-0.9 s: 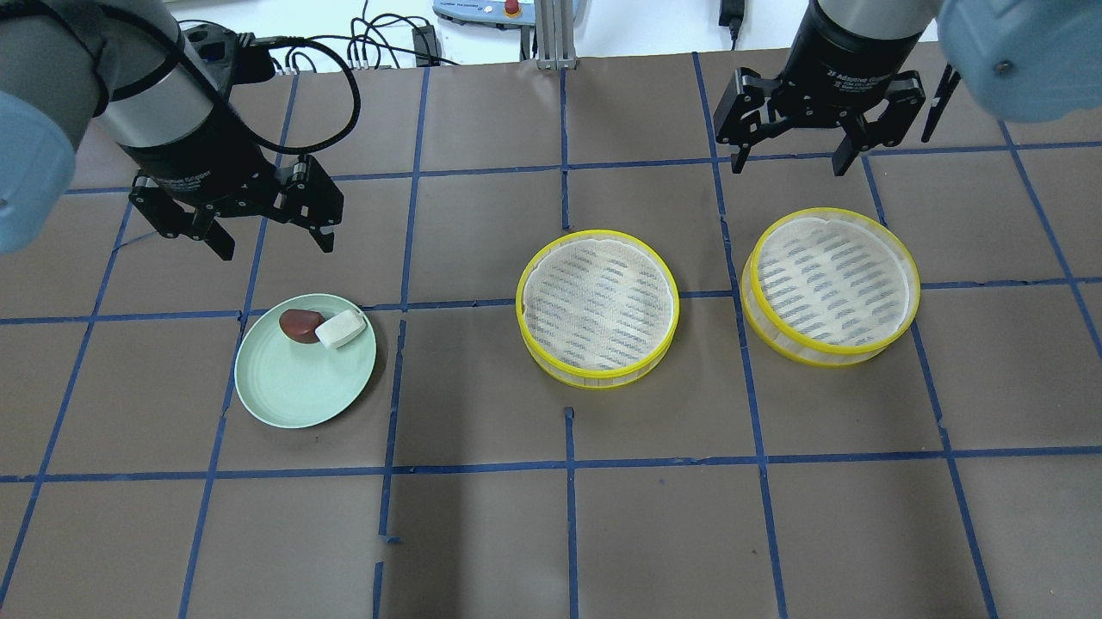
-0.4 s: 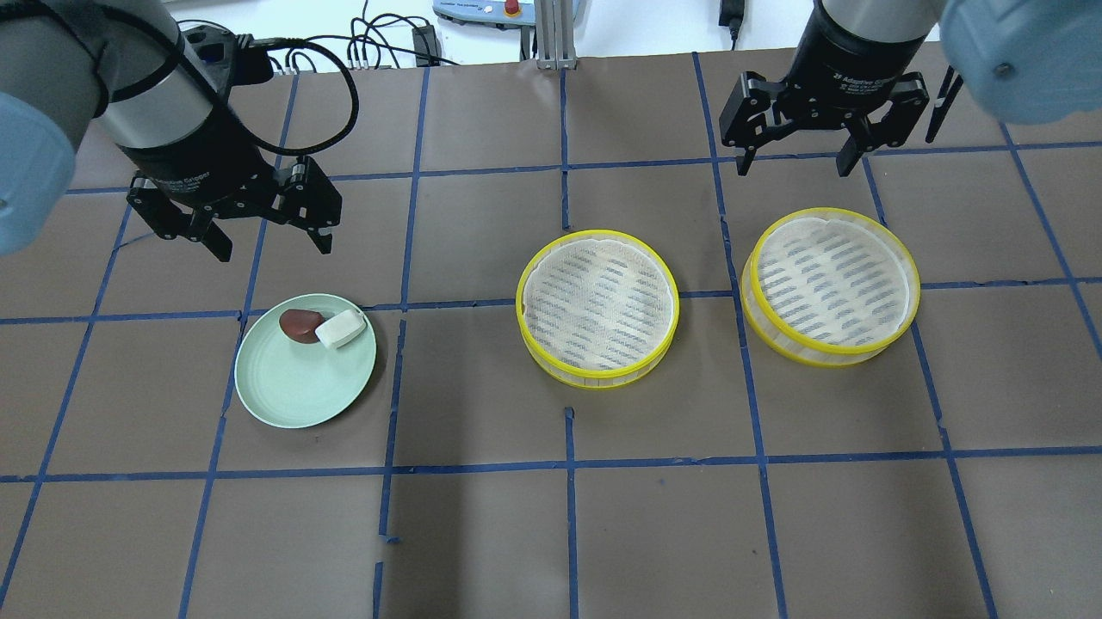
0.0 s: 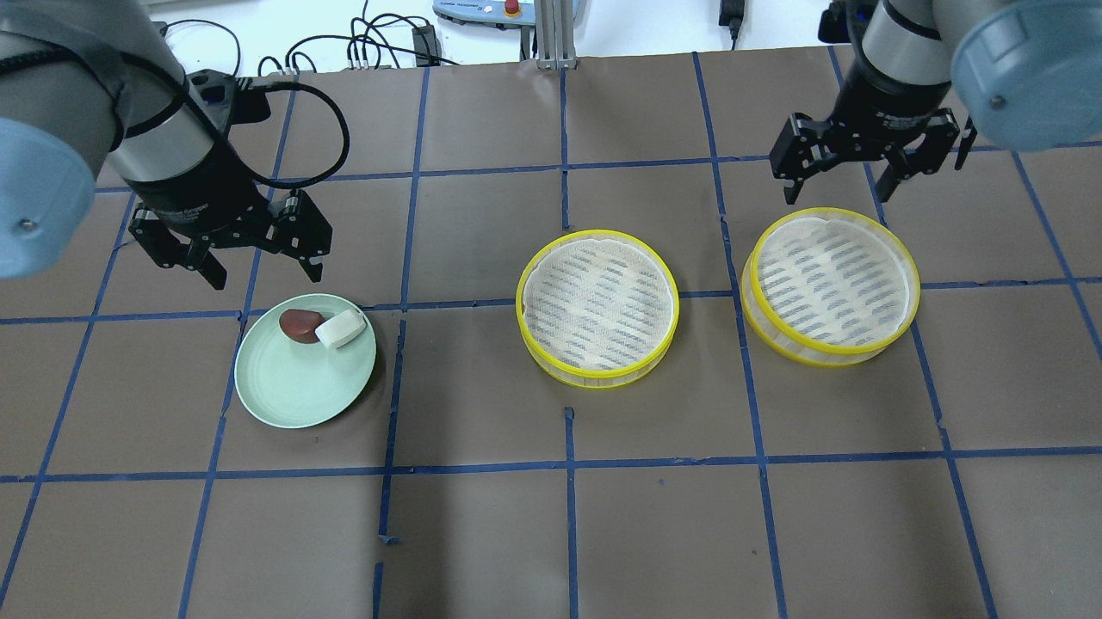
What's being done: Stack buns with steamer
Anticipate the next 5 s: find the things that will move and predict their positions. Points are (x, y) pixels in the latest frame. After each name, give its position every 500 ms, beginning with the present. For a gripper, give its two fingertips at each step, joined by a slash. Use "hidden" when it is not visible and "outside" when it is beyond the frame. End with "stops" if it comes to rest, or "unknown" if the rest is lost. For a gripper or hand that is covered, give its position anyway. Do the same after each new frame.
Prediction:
white bun: (341, 328) (341, 328) (341, 328) (345, 330) (390, 286) (511, 291) (576, 306) hidden hidden hidden hidden
yellow-rimmed steamer tray: (830, 285) (830, 285) (830, 285) (830, 285) (838, 281) (847, 261) (772, 246) (672, 252) (617, 270) (601, 284) (599, 290)
robot's left gripper: (227, 281)/(316, 274) (271, 300)/(341, 293) (309, 323)/(364, 317) (330, 339)/(351, 337) (379, 290)/(381, 289) (503, 284)/(505, 284) (546, 321)/(572, 310) (438, 293)/(504, 284) (317, 269)/(380, 272) (288, 296)/(348, 298) (286, 316)/(344, 320)
robot's right gripper: (791, 198)/(875, 197) (871, 259)/(940, 256) (887, 280)/(944, 277) (890, 283)/(922, 282) (910, 275)/(915, 275) (929, 252)/(935, 251) (863, 241)/(869, 241) (742, 249)/(748, 250) (691, 274)/(697, 274) (678, 282)/(685, 282) (679, 292)/(687, 292)

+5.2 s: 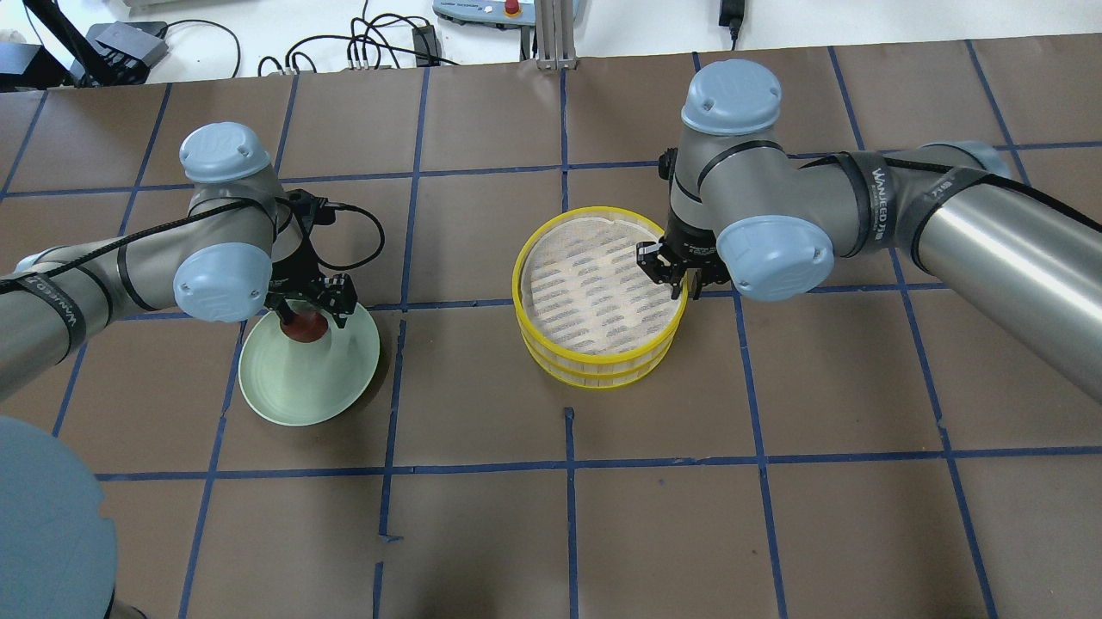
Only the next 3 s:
brown bun: (305, 323) (315, 317) (358, 285) (538, 250) (653, 288) (643, 298) (642, 299)
robot's left gripper: (286, 319)/(340, 323) (297, 316)/(324, 318) (342, 281)/(349, 281) (520, 240)/(529, 238) (564, 252)/(615, 243) (398, 193)/(469, 190) (210, 206)/(296, 197)
robot's right gripper: (677, 292)/(691, 292) (670, 236)/(742, 238) (759, 189)/(853, 194) stops

